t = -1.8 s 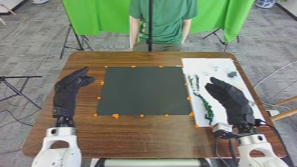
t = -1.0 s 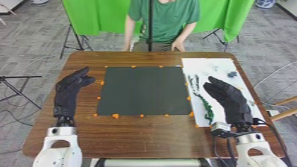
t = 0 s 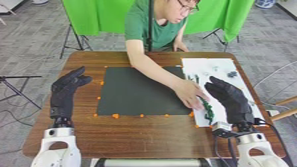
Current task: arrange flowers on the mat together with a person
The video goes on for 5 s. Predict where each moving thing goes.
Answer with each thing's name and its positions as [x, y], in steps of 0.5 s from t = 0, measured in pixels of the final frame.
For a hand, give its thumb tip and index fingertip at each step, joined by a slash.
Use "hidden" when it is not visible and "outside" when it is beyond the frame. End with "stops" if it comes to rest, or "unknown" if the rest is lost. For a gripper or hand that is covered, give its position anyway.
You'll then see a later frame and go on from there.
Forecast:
green fern leaf: [207, 110] [173, 107] [138, 103] [117, 101] stops
branched sprig with buds: hidden hidden hidden hidden hidden [242, 106] [242, 106] [242, 106] [242, 106] [242, 106] [239, 96]
left robot hand: [91, 79]/[84, 67] [91, 79]/[84, 67] [91, 79]/[84, 67] [90, 79]/[84, 67] [90, 79]/[83, 67] [89, 80]/[82, 68] [87, 81]/[80, 69] stops
right robot hand: [205, 85]/[210, 77] [205, 85]/[211, 77] [206, 85]/[211, 77] [206, 85]/[211, 78] [206, 85]/[211, 78] [215, 85]/[219, 75] [237, 88]/[245, 82] [245, 98]/[258, 94] [242, 109]/[255, 105] [242, 114]/[252, 110] [244, 104]/[253, 102]
human hand on the left: [203, 96]/[208, 101] [170, 96]/[172, 100] [138, 96]/[137, 100] [120, 94]/[115, 100] [120, 78]/[114, 84] [132, 49]/[129, 55] [147, 43]/[147, 49] stops

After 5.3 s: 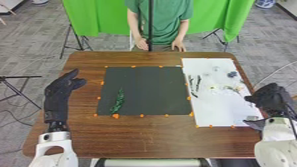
branched sprig with buds: [237, 91] [202, 86] [167, 81] [148, 86] [140, 96] [138, 100] [138, 102] stops
left robot hand: [86, 82]/[78, 70] [83, 85]/[76, 73] [80, 89]/[74, 77] [81, 91]/[74, 80] [83, 92]/[77, 81] [84, 92]/[78, 81] [85, 93]/[79, 82] [85, 92]/[79, 81] [86, 92]/[80, 80] [88, 91]/[82, 80] [89, 89]/[83, 78]
right robot hand: [245, 98]/[253, 96] [208, 94]/[216, 92] [172, 90]/[179, 88] [153, 94]/[160, 91] [145, 103]/[151, 98] [142, 104]/[148, 99] [140, 104]/[147, 99] [167, 79]/[171, 71] [214, 65]/[217, 56] [242, 87]/[247, 79] [239, 94]/[244, 86]
human hand on the left: [147, 44]/[147, 50] [147, 44]/[147, 50] [147, 44]/[147, 50] [147, 44]/[147, 50] [147, 44]/[147, 50] [147, 44]/[147, 50] [147, 44]/[147, 50] [147, 44]/[147, 49] [135, 44]/[134, 50] [117, 44]/[113, 50] [131, 54]/[127, 59]

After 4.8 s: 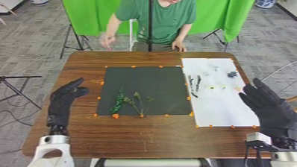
dark green forked sprig: [194, 85] [194, 85] [194, 85] [192, 81] [165, 98] [166, 99] stops
right robot hand: [239, 94]/[244, 87] [238, 93]/[243, 86] [236, 93]/[240, 86] [232, 93]/[236, 86] [236, 94]/[240, 88] [232, 96]/[236, 88] [227, 98]/[232, 89] [232, 83]/[236, 76] [219, 84]/[226, 77] [208, 88]/[214, 81] [208, 90]/[212, 85]
human hand on the left: [114, 43]/[110, 49] [156, 71]/[154, 76] [195, 86]/[192, 91] [190, 81]/[187, 84] [163, 98]/[161, 101] [144, 67]/[140, 70] [124, 35]/[120, 40] [145, 40]/[142, 44] stops
human hand on the right: [173, 48]/[181, 51] [175, 47]/[183, 50] [175, 45]/[184, 46] [174, 45]/[184, 47] [174, 45]/[183, 47] [174, 46]/[182, 48] [174, 46]/[182, 49] stops

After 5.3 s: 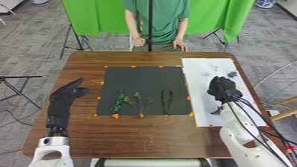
white flower with dark centre: [212, 88] [169, 87] [126, 87] [93, 88] [102, 95] [104, 97] [104, 102] stops
left robot hand: [89, 90]/[83, 78] [82, 93]/[75, 82] [75, 96]/[67, 85] [70, 98]/[62, 88] [77, 96]/[69, 85] [78, 96]/[70, 85] [78, 96]/[71, 85] [78, 97]/[70, 87] [77, 99]/[69, 88] [77, 99]/[70, 89] [80, 99]/[73, 89]
right robot hand: [207, 92]/[211, 87] [166, 89]/[166, 84] [124, 87]/[121, 81] [93, 86]/[86, 80] [100, 93]/[94, 86] [103, 94]/[98, 88] [103, 94]/[97, 85] [149, 79]/[147, 70] [194, 65]/[196, 55] [222, 72]/[227, 63] [222, 92]/[227, 85]
human hand on the left: [144, 41]/[142, 45] [144, 41]/[142, 45] [144, 41]/[142, 45] [144, 41]/[142, 45] [144, 41]/[142, 45] [144, 41]/[142, 45] [144, 41]/[142, 45] [142, 42]/[140, 46] [140, 42]/[138, 47] [130, 44]/[127, 48] [152, 57]/[149, 62]

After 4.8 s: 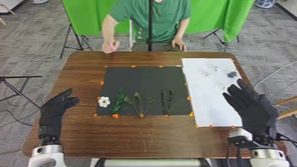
small white flower: [224, 87] hidden hidden hidden [121, 76] [121, 82] stops
left robot hand: [79, 100]/[72, 90] [82, 99]/[74, 88] [83, 98]/[75, 87] [84, 97]/[76, 86] stops
right robot hand: [223, 94]/[228, 87] [220, 89]/[225, 82] [221, 86]/[226, 80] [221, 84]/[226, 78] [222, 82]/[226, 76] [224, 81]/[229, 75] [229, 80]/[233, 74] [231, 79]/[234, 72] [232, 78]/[236, 70] [233, 79]/[241, 72] [232, 85]/[240, 79]
human hand on the left: [117, 45]/[113, 51] [205, 75]/[202, 79] [176, 75]/[173, 78] [147, 74]/[144, 77] [119, 74]/[116, 77] [119, 80]/[116, 83] [127, 60]/[125, 65] [143, 36]/[143, 41] [146, 42]/[145, 46] stops

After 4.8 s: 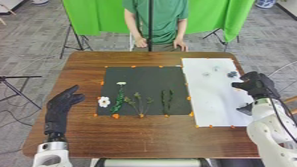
right robot hand: [232, 84]/[240, 78] [232, 86]/[240, 80] [232, 87]/[240, 81] [232, 87]/[240, 81] [232, 86]/[241, 82] [231, 84]/[243, 84] [229, 83]/[243, 85] [230, 83]/[243, 86] [232, 82]/[241, 86] [232, 83]/[239, 86] [229, 84]/[237, 87]

